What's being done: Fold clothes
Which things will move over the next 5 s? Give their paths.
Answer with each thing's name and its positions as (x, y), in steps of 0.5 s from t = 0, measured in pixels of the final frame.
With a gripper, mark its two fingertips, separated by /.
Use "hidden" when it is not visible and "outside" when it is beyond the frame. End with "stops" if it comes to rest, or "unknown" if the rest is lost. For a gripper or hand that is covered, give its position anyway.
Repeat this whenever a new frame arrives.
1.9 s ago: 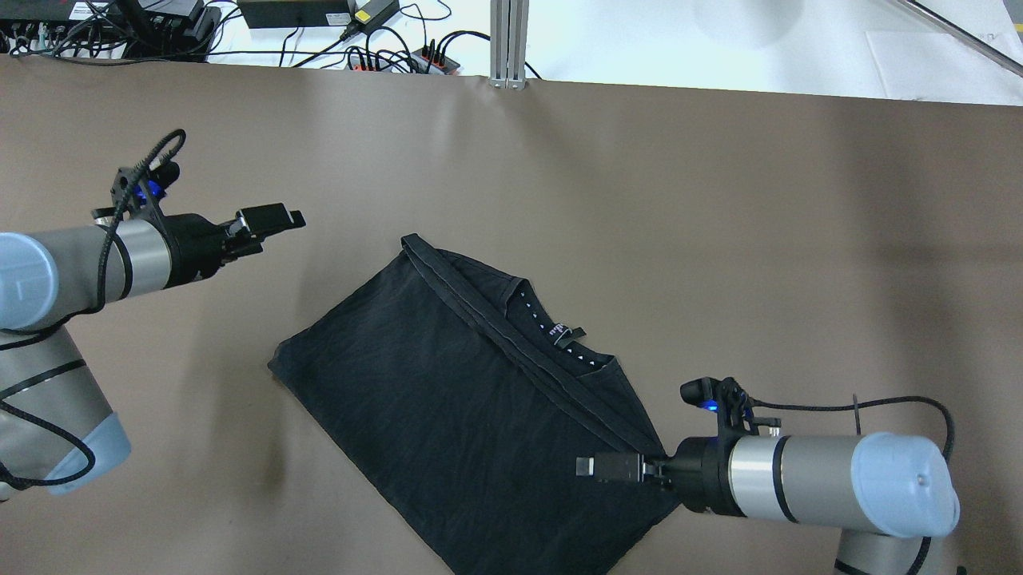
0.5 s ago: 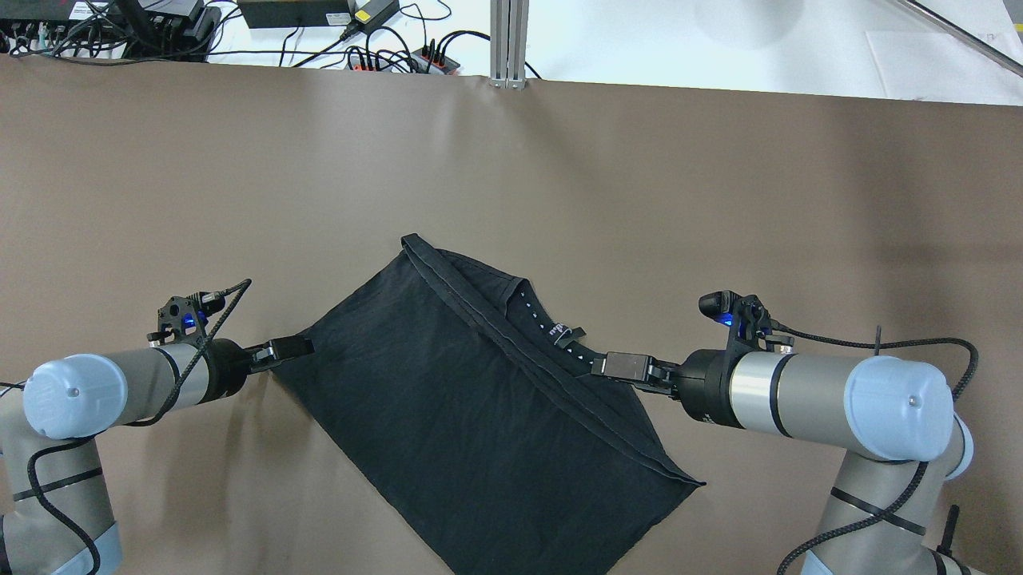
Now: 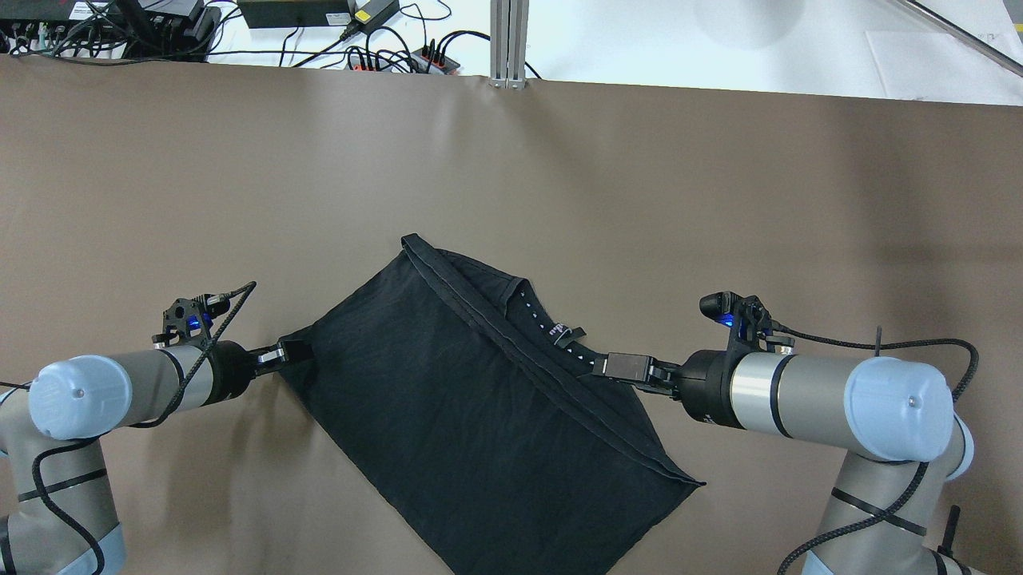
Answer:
black T-shirt: (484, 412) (484, 412) (483, 409) (485, 394) (484, 367) (477, 333) stops
robot's left gripper: (278, 361)/(311, 349) (303, 360)/(305, 359) (294, 329)/(296, 328) (347, 250)/(348, 249) (386, 188)/(387, 187) (414, 159)/(417, 158) (376, 135)/(416, 118) (345, 137)/(392, 119) (288, 146)/(337, 131) stops
robot's right gripper: (592, 366)/(639, 382) (593, 366)/(639, 382) (595, 366)/(641, 382) (603, 364)/(649, 380) (606, 365)/(651, 382) (603, 367)/(649, 384) (594, 358)/(642, 375) (571, 320)/(627, 328) (536, 294)/(591, 291) (528, 280)/(581, 274) (534, 285)/(586, 277)

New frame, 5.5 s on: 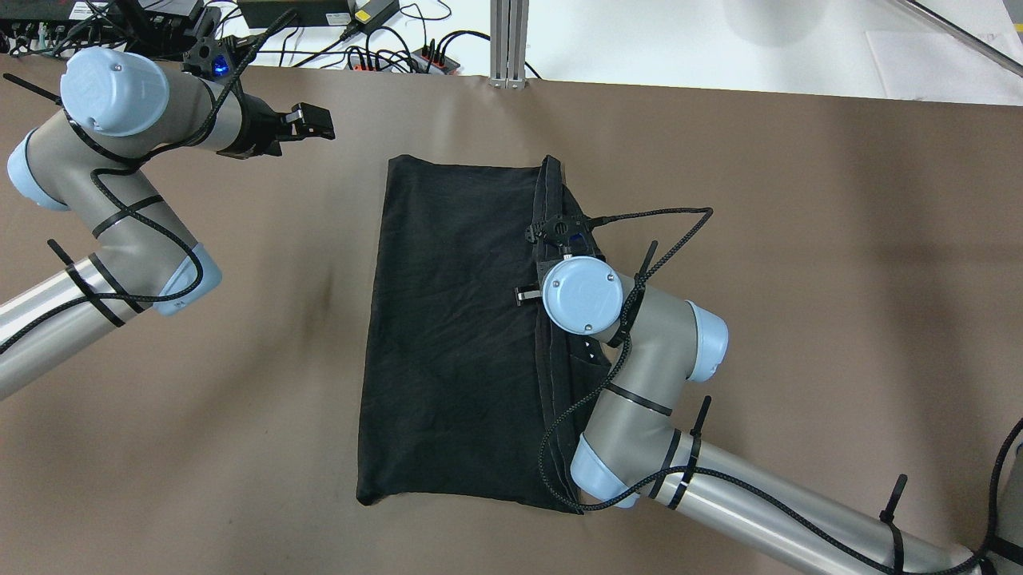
robot's right gripper: (531, 303)/(582, 294) (555, 286)/(605, 275) (608, 273)/(658, 258) (588, 254)/(641, 244) (543, 237)/(595, 227) (530, 244)/(580, 234) (535, 247)/(584, 236) (545, 249)/(593, 237) (576, 247)/(624, 233) (594, 251)/(643, 237) (583, 253)/(635, 243)

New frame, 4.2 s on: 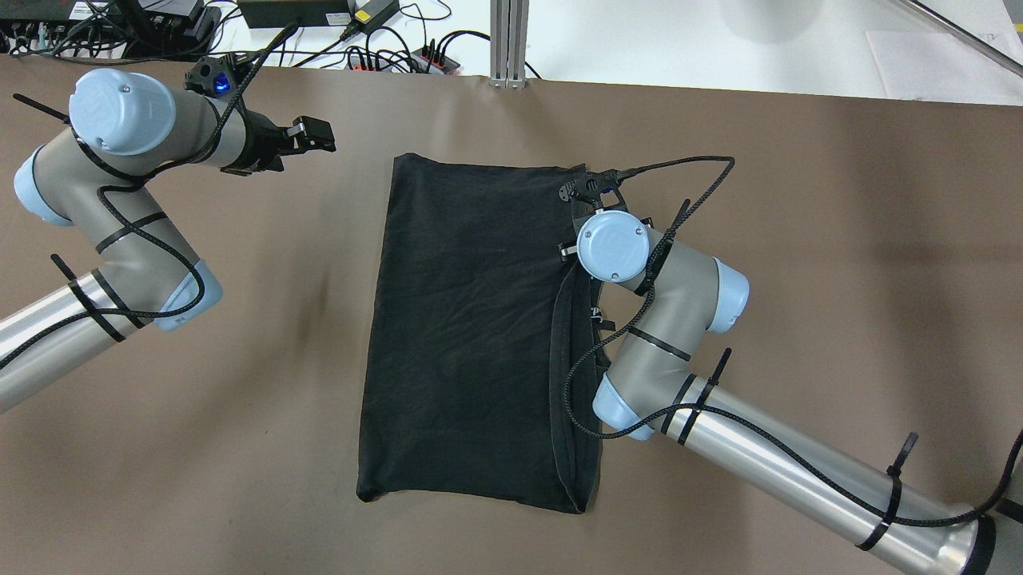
robot's left gripper: (285, 165)/(332, 147) (285, 166)/(332, 148) (285, 166)/(332, 148) (277, 174)/(324, 156) (279, 181)/(325, 164) (285, 183)/(331, 167) (289, 179)/(335, 162) (290, 181)/(336, 164) (290, 181)/(336, 164) (291, 181)/(337, 165) (295, 187)/(341, 171)
robot's right gripper: (589, 248)/(638, 233) (592, 254)/(642, 240) (567, 263)/(619, 256) (542, 291)/(594, 285) (546, 305)/(597, 299) (562, 307)/(612, 300) (601, 304)/(653, 292) (612, 306)/(666, 293) (567, 330)/(622, 323) (555, 345)/(609, 339) (564, 343)/(617, 336)

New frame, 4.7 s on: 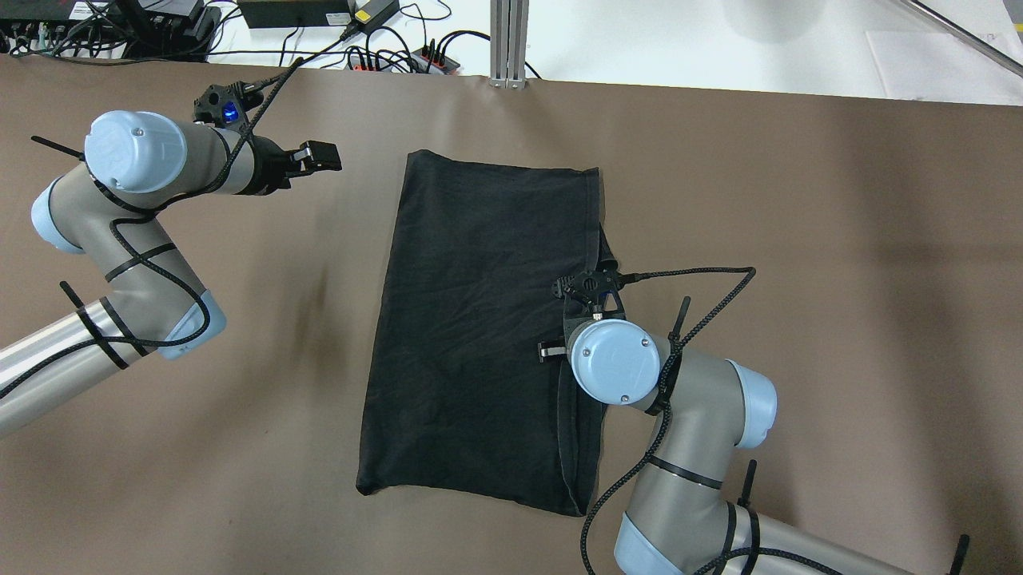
robot's left gripper: (292, 182)/(338, 166) (296, 188)/(342, 172) (297, 187)/(344, 171) (299, 188)/(345, 172) (301, 187)/(347, 172) (307, 182)/(354, 166) (311, 179)/(358, 163) (314, 176)/(360, 159) (318, 173)/(365, 156) (324, 169)/(371, 152) (326, 167)/(373, 151)
robot's right gripper: (558, 344)/(612, 338) (570, 337)/(624, 327) (589, 338)/(643, 326) (553, 324)/(606, 317) (560, 330)/(613, 322) (606, 354)/(660, 343) (559, 338)/(616, 332) (481, 326)/(535, 331) (495, 361)/(547, 366) (537, 392)/(589, 396) (552, 405)/(604, 413)

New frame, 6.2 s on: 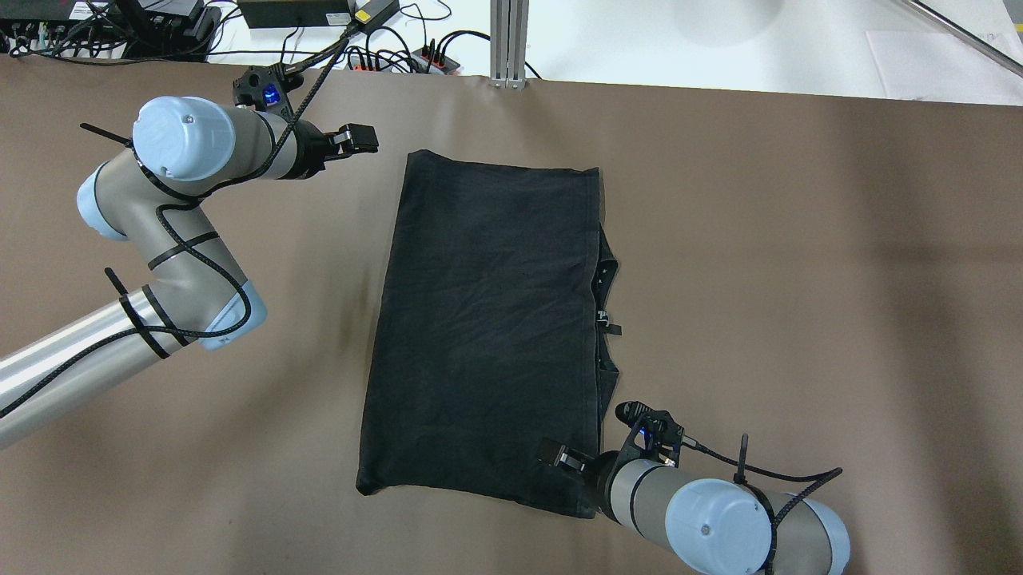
robot's left gripper: (325, 163)/(372, 147) (330, 160)/(377, 144) (332, 158)/(380, 142) (333, 158)/(380, 143) (332, 189)/(378, 166) (298, 323)/(337, 294) (324, 433)/(364, 411) (326, 491)/(369, 472) (335, 508)/(377, 489) (330, 498)/(373, 479) (351, 494)/(380, 481)
robot's right gripper: (539, 457)/(587, 483) (528, 450)/(570, 473) (515, 444)/(540, 458) (523, 447)/(526, 449) stops

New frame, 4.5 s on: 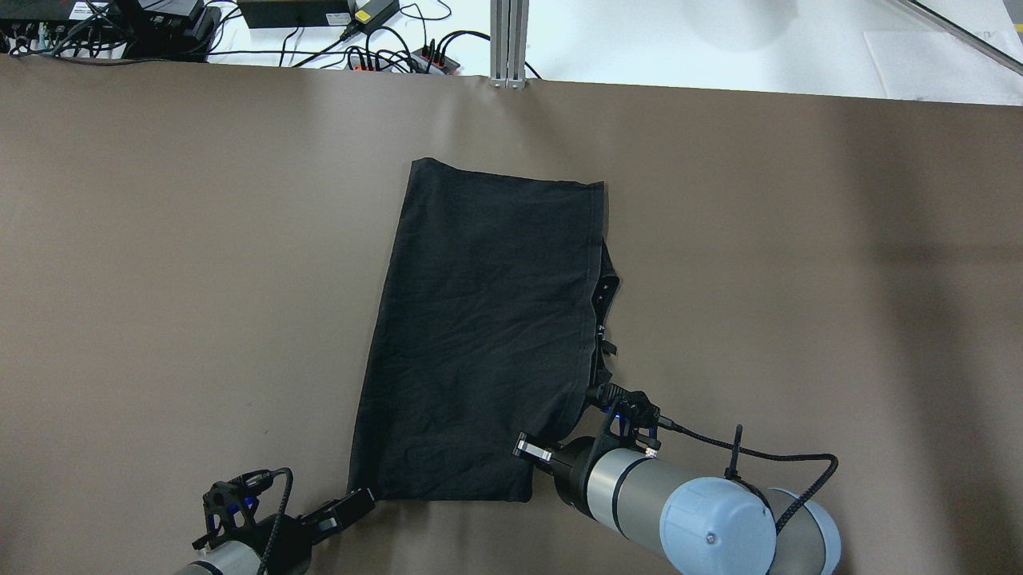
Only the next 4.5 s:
black T-shirt: (483, 332) (483, 332) (485, 334) (495, 356) (510, 396) (513, 414) (511, 383) (510, 354) (510, 342) (510, 334)
robot's left gripper: (331, 499)/(373, 480) (351, 494)/(380, 481) (376, 489)/(377, 488) (379, 481)/(380, 480) (389, 507)/(391, 506) (399, 480)/(400, 479) (403, 346)/(405, 344) (400, 256)/(402, 255) (394, 245)/(395, 244) (411, 257)/(420, 248)
robot's right gripper: (519, 443)/(522, 444) (519, 442)/(523, 444) (519, 443)/(522, 445) (562, 474)/(566, 475) (576, 532)/(580, 534) (566, 495)/(571, 497) (575, 404)/(579, 406) (571, 327)/(575, 329) (563, 301)/(566, 303) (557, 287)/(572, 296)

